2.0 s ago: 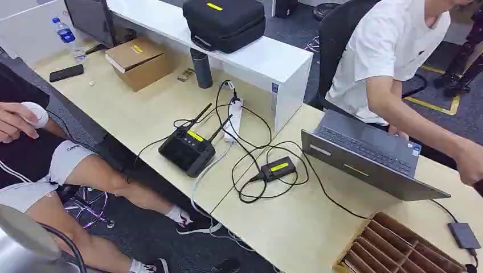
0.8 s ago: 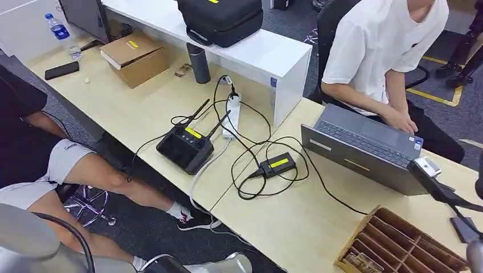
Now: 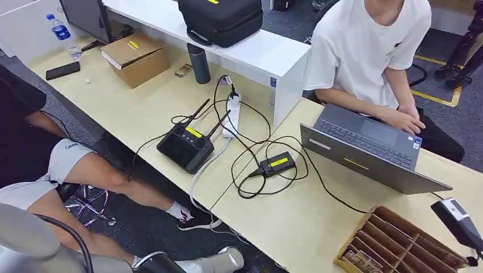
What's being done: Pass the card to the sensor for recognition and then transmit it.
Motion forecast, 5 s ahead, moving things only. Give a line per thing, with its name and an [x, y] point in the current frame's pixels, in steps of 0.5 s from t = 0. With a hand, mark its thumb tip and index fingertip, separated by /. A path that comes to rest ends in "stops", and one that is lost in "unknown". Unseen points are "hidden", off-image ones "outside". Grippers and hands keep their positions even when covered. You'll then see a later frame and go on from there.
left hand of person in white: [417, 119]/[420, 132] [418, 120]/[421, 132] [413, 123]/[416, 135] [413, 125]/[417, 136] [416, 125]/[423, 139] [420, 123]/[426, 138] [421, 121]/[426, 136] [420, 121]/[423, 135] [412, 121]/[414, 136] [402, 121]/[405, 135] [400, 120]/[404, 134]
right hand of person in white: [400, 112]/[411, 127] [402, 112]/[414, 127] [397, 118]/[408, 133] [400, 121]/[410, 136] [408, 124]/[419, 141] [410, 122]/[421, 139] [410, 120]/[421, 137] [409, 119]/[420, 137] [426, 128]/[438, 144] [448, 152]/[466, 163] [448, 160]/[467, 167]

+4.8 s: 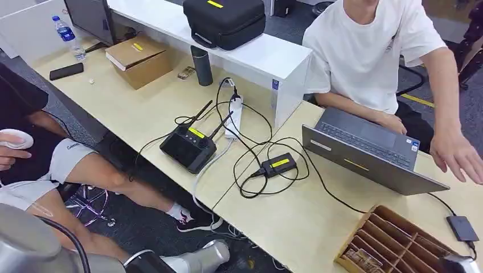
small brown card: hidden [456, 140] [423, 136] [437, 113] [468, 103] [454, 99] [415, 104] [414, 105] [412, 106] [411, 106] [414, 112]
white handheld controller: [13, 141] [32, 135] [31, 138] [29, 141] hidden hidden hidden hidden hidden hidden hidden
five-fingered robot hand: outside [462, 149]/[467, 140] [426, 143]/[433, 134] [400, 160]/[443, 108] [391, 155]/[437, 106] [402, 172]/[457, 131] [425, 237]/[482, 255] [424, 248]/[482, 260] [421, 256]/[479, 252] [415, 259]/[476, 236] [416, 262]/[477, 238]
left hand of person in white: [399, 121]/[403, 134] [402, 119]/[406, 133] [403, 117]/[408, 131] [404, 118]/[408, 132] [404, 118]/[408, 131] [415, 109]/[429, 125] [415, 97]/[432, 113] [413, 99]/[431, 114] [412, 101]/[431, 114] [412, 103]/[430, 115] [413, 109]/[431, 122]
right hand of person in white: [444, 170]/[464, 180] [455, 143]/[471, 147] [401, 130]/[425, 137] [434, 115]/[445, 118] [462, 100]/[478, 94] [454, 98]/[465, 103] [415, 101]/[425, 111] [410, 102]/[422, 112] [407, 103]/[421, 113] [407, 103]/[421, 114] [410, 110]/[422, 123]
hand of person in black: [22, 140]/[31, 155] [43, 134]/[48, 149] [41, 138]/[47, 152] [40, 141]/[45, 154] outside outside outside outside outside outside outside

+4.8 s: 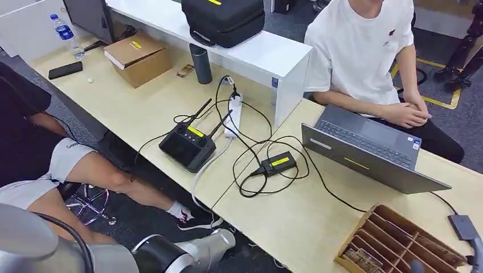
small brown card: [413, 108] [415, 119] [416, 126] [415, 130] [415, 133] [414, 133] [414, 133] [414, 133] [415, 130] [413, 124] [416, 122]
left hand of person in white: [412, 104]/[430, 116] [415, 116]/[432, 132] [417, 122]/[430, 140] [417, 122]/[425, 141] [418, 125]/[421, 143] [418, 125]/[420, 143] [418, 125]/[420, 143] [418, 125]/[422, 143] [418, 122]/[425, 142] [415, 119]/[427, 136] [419, 118]/[427, 134]
right hand of person in white: [408, 104]/[421, 116] [413, 118]/[424, 133] [433, 160]/[443, 174] [429, 224]/[435, 237] [386, 249]/[388, 263] [385, 262]/[399, 272] [377, 253]/[372, 271] [422, 217]/[410, 230] [462, 140]/[470, 145] [410, 120]/[422, 136] [416, 118]/[427, 135]

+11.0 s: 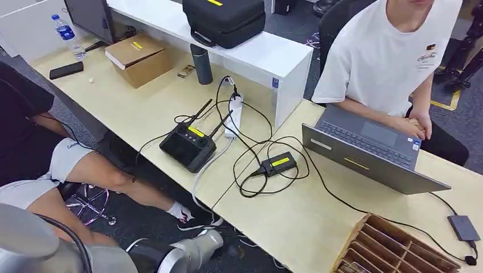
cardboard box with dividers: [395, 259] [395, 259] [395, 259] [395, 259] [395, 259] [395, 259] [395, 259] [395, 259] [392, 266] stops
right hand of person in white: [411, 119]/[423, 136] [411, 119]/[423, 136] [411, 119]/[423, 136] [410, 119]/[423, 136] [410, 119]/[423, 136] [410, 119]/[423, 136] [410, 119]/[423, 136] [410, 119]/[423, 136] [409, 119]/[422, 137] [409, 119]/[422, 137] [420, 125]/[426, 143]

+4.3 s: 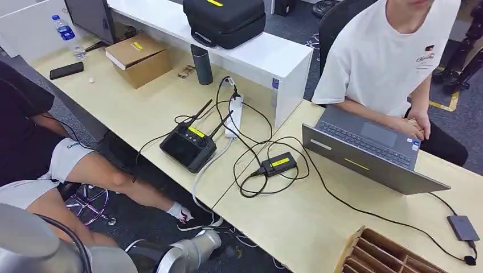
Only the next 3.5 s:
small brown card: [414, 124] [415, 125] [419, 128] [418, 127] [416, 126] [418, 127] hidden [424, 127]
white handheld controller: hidden hidden hidden hidden hidden [8, 150] [14, 163] [4, 190]
five-fingered robot hand: outside outside outside outside outside [448, 167]/[439, 160] [429, 137]/[421, 131] [416, 139]/[430, 108]
right hand of person in white: [409, 119]/[422, 137] [413, 121]/[424, 139] [426, 136]/[427, 153] [427, 169]/[425, 185] [427, 201]/[423, 216] [387, 216]/[379, 233] [367, 255]/[377, 264] [377, 270]/[392, 272]
hand of person in black: outside outside outside outside outside [14, 151]/[22, 166] [21, 165]/[28, 177] outside

